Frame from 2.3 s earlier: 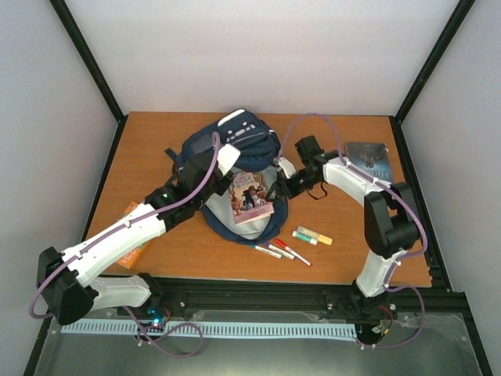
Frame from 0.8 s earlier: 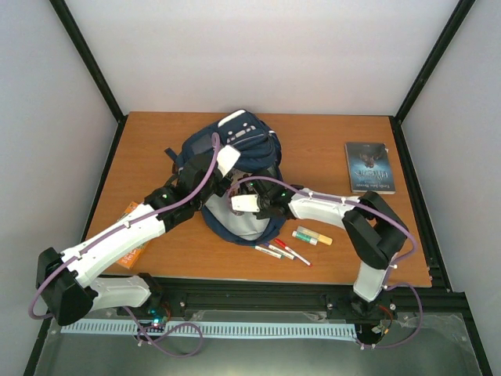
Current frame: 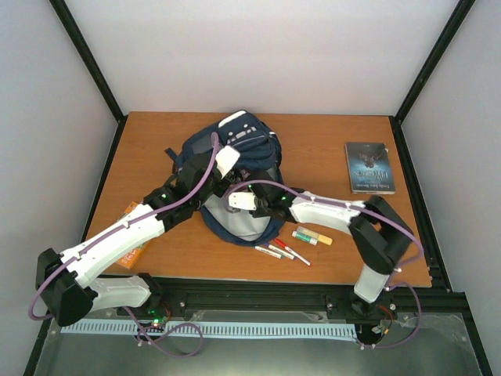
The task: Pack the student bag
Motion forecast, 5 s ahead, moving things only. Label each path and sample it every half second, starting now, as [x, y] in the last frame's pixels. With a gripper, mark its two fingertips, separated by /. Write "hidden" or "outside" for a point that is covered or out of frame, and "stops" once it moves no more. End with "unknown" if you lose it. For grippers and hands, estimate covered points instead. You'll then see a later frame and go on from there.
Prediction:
dark blue Wuthering Heights book: [369, 168] [369, 168] [369, 168] [369, 168] [369, 168] [369, 168] [355, 170] [333, 180] stops
robot's left gripper: [225, 161]/[226, 162] [232, 165]/[233, 166] [227, 190]/[229, 192] [218, 207]/[234, 219] [234, 194]/[258, 211] [247, 201]/[270, 214] [251, 203]/[274, 215] [252, 204]/[275, 216] [250, 205]/[273, 217] [246, 205]/[270, 216] [246, 204]/[270, 215]
robot's right gripper: [251, 202]/[250, 190] [289, 213]/[293, 197] [331, 191]/[355, 177] [371, 183]/[395, 181] [386, 170]/[406, 169] [376, 170]/[393, 171] [358, 172]/[372, 170] [340, 181]/[351, 172] [321, 188]/[334, 175] [311, 190]/[322, 178] [345, 203]/[355, 191]

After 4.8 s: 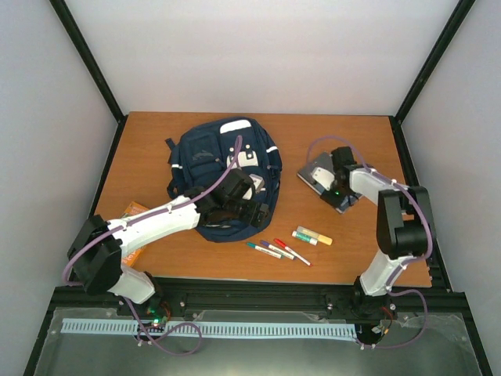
dark blue Wuthering Heights book: [331, 182] [335, 181] [335, 181] [335, 183] [346, 193] [357, 202] [356, 201] [352, 201] [347, 201] [342, 201] [341, 200]
robot's left gripper: [245, 204]/[269, 215] [248, 206]/[271, 216] [251, 210]/[272, 220] [250, 211]/[271, 221] [248, 213]/[269, 222] [254, 208]/[276, 216] [291, 194]/[312, 196] [306, 198]/[326, 198] [315, 203]/[334, 201] [320, 207]/[337, 198] [324, 205]/[334, 197]
robot's right gripper: [327, 202]/[335, 190] [366, 172]/[380, 162] [330, 148]/[345, 143] [305, 163]/[317, 158] [306, 192]/[315, 186] [323, 211]/[334, 204] [372, 197]/[389, 198] [371, 203]/[381, 205] [359, 201]/[367, 202] [353, 201]/[362, 202] [351, 199]/[359, 201]

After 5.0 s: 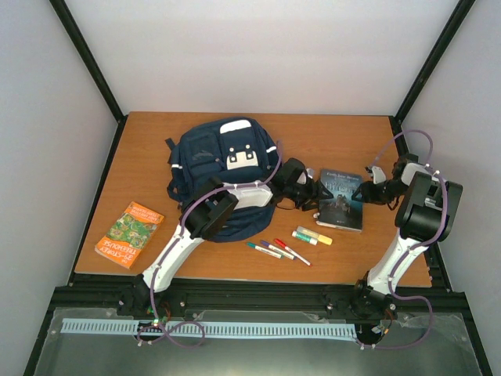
dark blue Wuthering Heights book: [341, 200] [341, 200] [339, 197] [325, 186] [298, 169] [297, 167] [299, 165] [300, 164] [302, 164] [307, 165] [312, 169]
robot's left gripper: [324, 205]/[334, 198] [326, 206]/[331, 203] [329, 206]/[332, 204] [312, 191]/[315, 191] [280, 177]/[283, 177] [279, 174]/[280, 175] [275, 170]/[276, 171] [281, 172]/[282, 173] [275, 168]/[282, 169] [225, 176]/[244, 182] [221, 208]/[236, 222]
robot's right gripper: [351, 199]/[359, 201] [348, 198]/[357, 200] [347, 196]/[364, 202] [364, 177]/[390, 176] [339, 181]/[348, 172] [315, 184]/[314, 172] [313, 185]/[311, 178] [311, 184]/[310, 180] [309, 185]/[309, 183] [313, 179]/[315, 178] [319, 186]/[323, 185]

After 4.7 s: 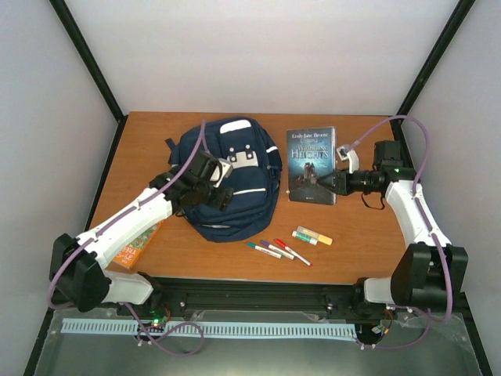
navy blue backpack: [225, 177] [225, 177] [225, 177] [225, 177] [228, 175] [230, 173] [232, 171] [233, 171] [236, 173] stops
dark blue Wuthering Heights book: [312, 166] [312, 171] [315, 171] [315, 170] [308, 181] [300, 192] [288, 208] [269, 216] [255, 207] [251, 197] [250, 194]
robot's left gripper: [216, 190]/[233, 199] [221, 213]/[233, 230] [222, 206]/[229, 222] [227, 209]/[231, 223] [229, 201]/[230, 202] [228, 177]/[229, 178] stops
robot's right gripper: [318, 181]/[321, 180] [319, 186]/[323, 185] [321, 185]/[324, 184] [322, 185]/[325, 184] [326, 184]/[329, 185] [314, 193]/[317, 194] [295, 222]/[297, 224] [275, 216]/[277, 218] [264, 213]/[266, 215] [256, 203]/[258, 205] [257, 200]/[268, 202]

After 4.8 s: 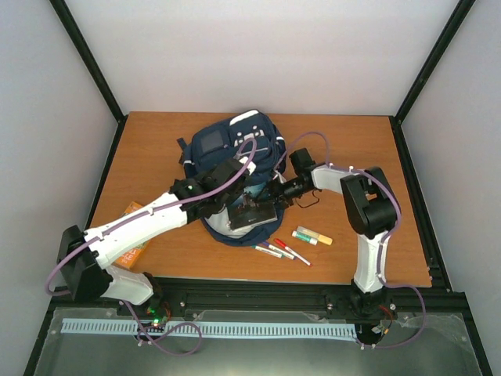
robot's left gripper: [228, 175]/[228, 175] [227, 175]/[228, 176] [227, 176]/[228, 176] [227, 176]/[228, 177] [227, 176]/[228, 177] [228, 176]/[228, 177] [227, 176]/[228, 176] [230, 178]/[231, 178] [231, 196]/[243, 207] [226, 212]/[249, 233] [189, 187]/[218, 184]
robot's right gripper: [254, 201]/[261, 206] [270, 205]/[280, 200] [266, 232]/[267, 222] [258, 233]/[257, 223] [252, 219]/[251, 214] [242, 203]/[242, 198] [243, 198]/[243, 192] [253, 229]/[253, 217] [292, 208]/[297, 196] [294, 200]/[302, 188] [297, 199]/[307, 185]

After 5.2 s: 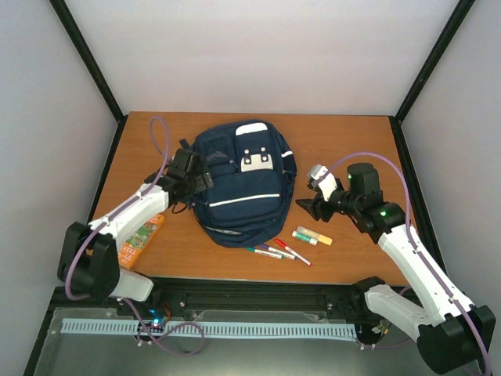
navy blue backpack: [241, 181] [254, 179] [266, 176] [273, 177] stops
robot's left gripper: [181, 188]/[207, 177] [190, 188]/[213, 176] [218, 176]/[240, 168] [217, 174]/[242, 168] [156, 198]/[182, 184] [127, 229]/[147, 206] [117, 260]/[131, 234] [112, 254]/[123, 228] [119, 238]/[134, 214] [131, 225]/[153, 208] [118, 210]/[142, 192]
robot's right gripper: [297, 201]/[309, 186] [297, 204]/[310, 187] [297, 205]/[309, 188] [298, 205]/[310, 188] [298, 206]/[310, 188] [297, 207]/[309, 189] [298, 208]/[309, 190] [297, 209]/[308, 192] stops

